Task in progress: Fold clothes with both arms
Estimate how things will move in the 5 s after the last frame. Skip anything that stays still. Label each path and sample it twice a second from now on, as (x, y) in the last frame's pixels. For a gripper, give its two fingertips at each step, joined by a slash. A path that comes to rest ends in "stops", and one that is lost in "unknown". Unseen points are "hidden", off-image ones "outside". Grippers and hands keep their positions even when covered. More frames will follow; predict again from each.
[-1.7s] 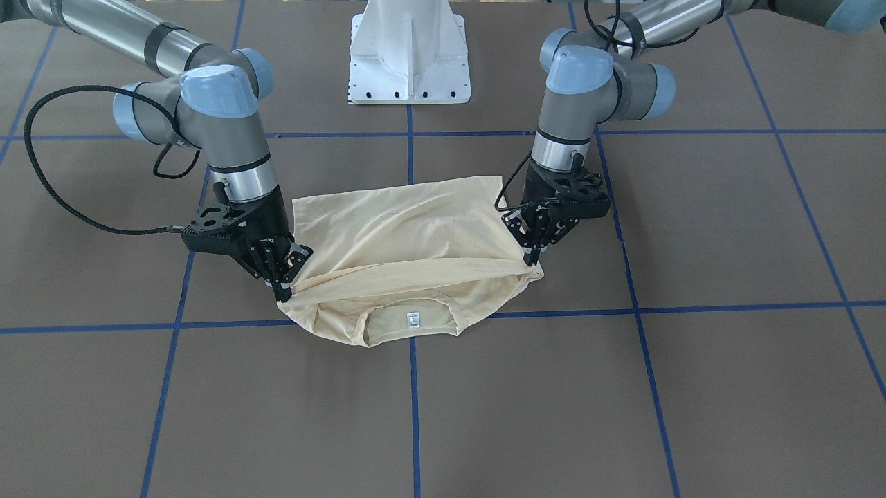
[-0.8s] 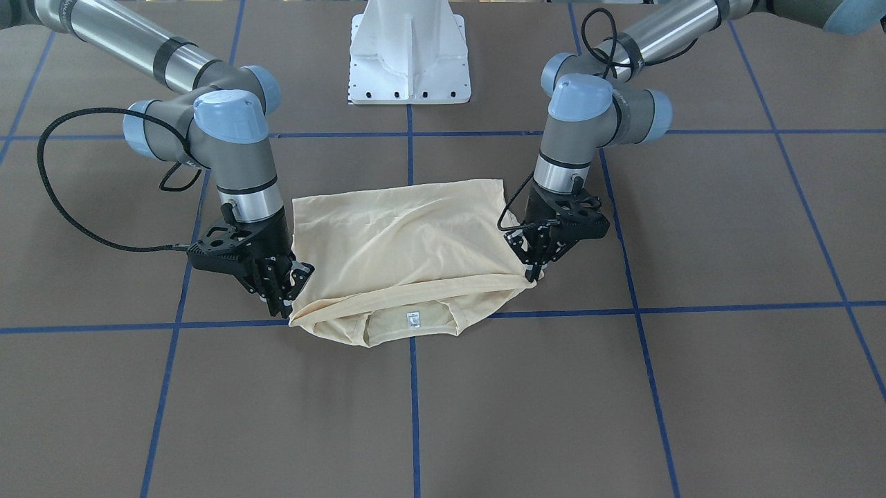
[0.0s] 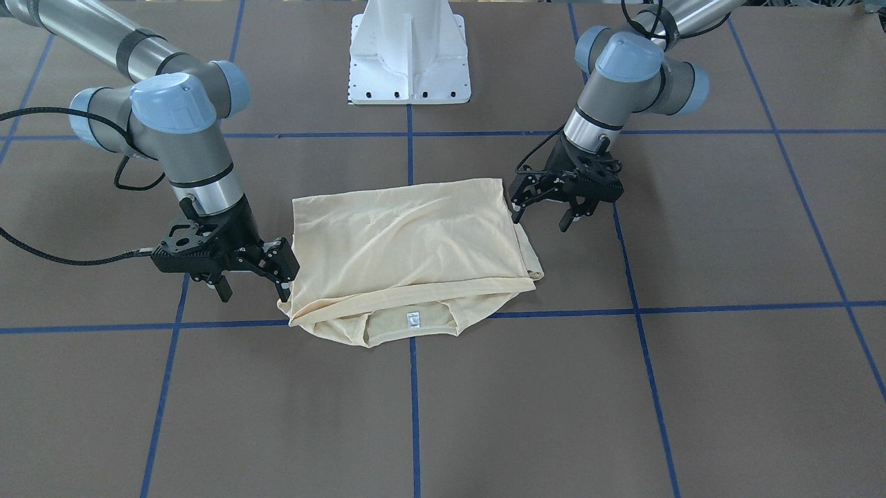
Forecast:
cream T-shirt: (410, 257) (410, 257) (410, 257) (410, 257) (410, 257) (417, 258) (443, 263) (475, 289) (492, 317) (510, 345) (518, 357)
robot's left gripper: (560, 229)/(516, 221) (527, 202)/(492, 196) (510, 192)/(486, 187) (502, 188)/(484, 184) (496, 187)/(489, 185) (511, 184)/(510, 183) (569, 236)/(569, 236) (590, 333)/(590, 333) (565, 396)/(564, 396) (640, 439)/(639, 438) (690, 442)/(648, 434)
robot's right gripper: (285, 299)/(232, 300) (285, 299)/(231, 299) (285, 299)/(231, 299) (285, 298)/(231, 298) (286, 297)/(232, 298) (287, 297)/(233, 298) (289, 297)/(235, 298) (292, 295)/(239, 296) (294, 295)/(240, 296) (299, 292)/(246, 293) (324, 295)/(271, 296)

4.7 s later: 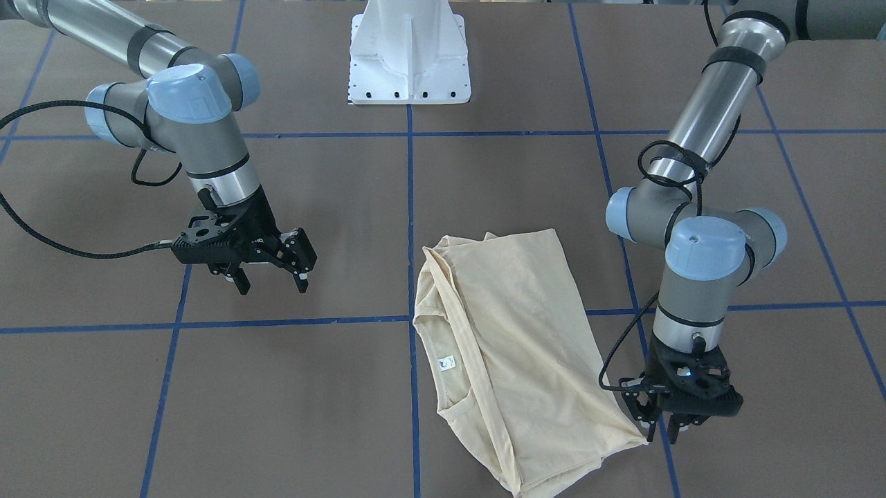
cream T-shirt: (518, 357) (518, 357) (518, 357) (518, 357) (518, 357) (516, 356) (513, 356) (476, 328) (436, 298) (422, 288) (422, 288)
robot's left gripper: (666, 440)/(654, 439) (707, 431)/(646, 416) (712, 418)/(648, 401) (710, 416)/(646, 400) (710, 416)/(646, 400) (710, 416)/(646, 400) (709, 416)/(645, 399) (706, 414)/(642, 398) (700, 407)/(637, 391) stops
robot's right gripper: (304, 291)/(250, 293) (363, 310)/(310, 309) (439, 324)/(390, 315) (444, 320)/(407, 311) (438, 321)/(410, 315) (426, 320)/(423, 319) (412, 305)/(412, 305) (382, 258)/(382, 258) (346, 214)/(346, 214) (362, 207)/(350, 207) (411, 215)/(364, 213)

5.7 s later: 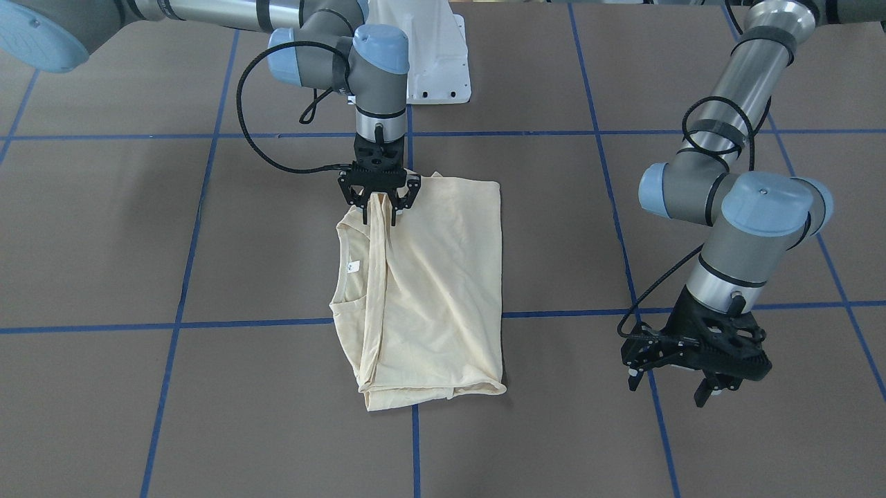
robot's left gripper: (697, 403)/(635, 387) (697, 403)/(635, 387) (696, 403)/(634, 387) (694, 402)/(633, 386) (651, 354)/(595, 337) (564, 252)/(519, 236) (506, 196)/(468, 184) (490, 181)/(456, 172) (480, 181)/(458, 174) (478, 180)/(462, 175) (470, 178)/(469, 177)
robot's right gripper: (396, 223)/(365, 221) (382, 224)/(375, 224) (357, 219)/(356, 219) (334, 215)/(331, 215) (356, 211)/(312, 213) (310, 186)/(260, 191) (282, 180)/(233, 189) (281, 180)/(232, 189) (282, 180)/(233, 189) (283, 181)/(234, 190) (304, 195)/(257, 200)

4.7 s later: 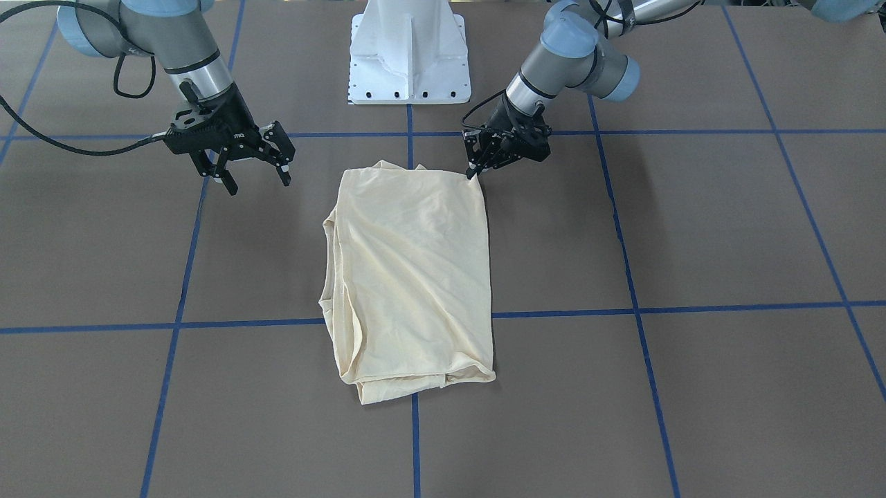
cream T-shirt: (411, 281) (411, 281) (411, 281) (411, 281) (411, 281) (411, 281) (412, 280) (412, 276) (410, 224) (409, 221) (407, 244)
robot's left gripper: (473, 179)/(467, 177) (469, 177)/(468, 177) (468, 177)/(468, 177) (468, 177)/(468, 177) (468, 177)/(467, 177) (468, 177)/(467, 177) (468, 177)/(467, 177) (466, 169)/(465, 169) (473, 114)/(472, 113) (459, 107)/(458, 106) (468, 168)/(467, 168)
robot's right gripper: (288, 186)/(240, 194) (327, 195)/(280, 196) (359, 202)/(319, 198) (359, 212)/(320, 207) (358, 215)/(324, 211) (359, 215)/(331, 212) (348, 214)/(347, 214) (352, 202)/(350, 201) (347, 150)/(345, 151) (340, 157)/(338, 157) (344, 217)/(343, 217)

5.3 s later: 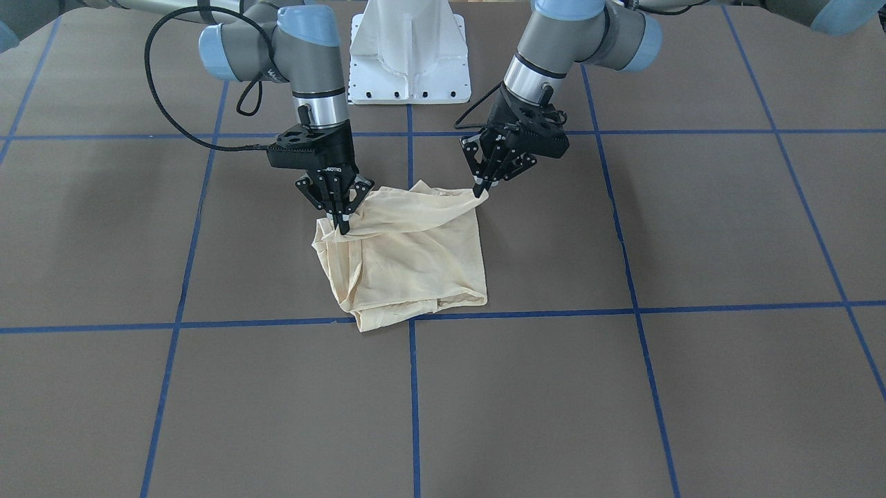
cream T-shirt: (406, 256) (406, 266) (404, 272) stops
robot's left gripper: (478, 194)/(477, 194) (487, 245)/(486, 245) (487, 285)/(483, 285) (529, 302)/(489, 296) (570, 304)/(517, 291) (571, 304)/(519, 291) (571, 304)/(519, 291) (570, 303)/(518, 290) (568, 301)/(516, 288) (572, 292)/(519, 276) (644, 245)/(586, 227)
robot's right gripper: (344, 234)/(343, 234) (351, 268)/(350, 268) (356, 305)/(345, 302) (398, 292)/(349, 285) (417, 261)/(369, 255) (414, 248)/(388, 245) (395, 259)/(394, 259) (362, 305)/(362, 305) (370, 350)/(361, 350) (387, 349)/(337, 346) (260, 286)/(195, 290)

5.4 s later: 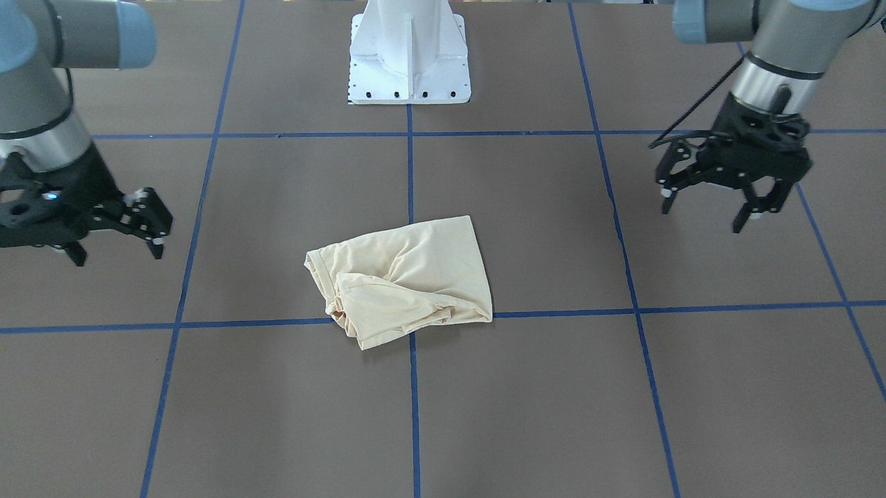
robot's left gripper: (811, 224)/(739, 206) outside outside outside outside outside outside stops
robot's right gripper: (84, 242)/(10, 251) outside outside outside outside stops

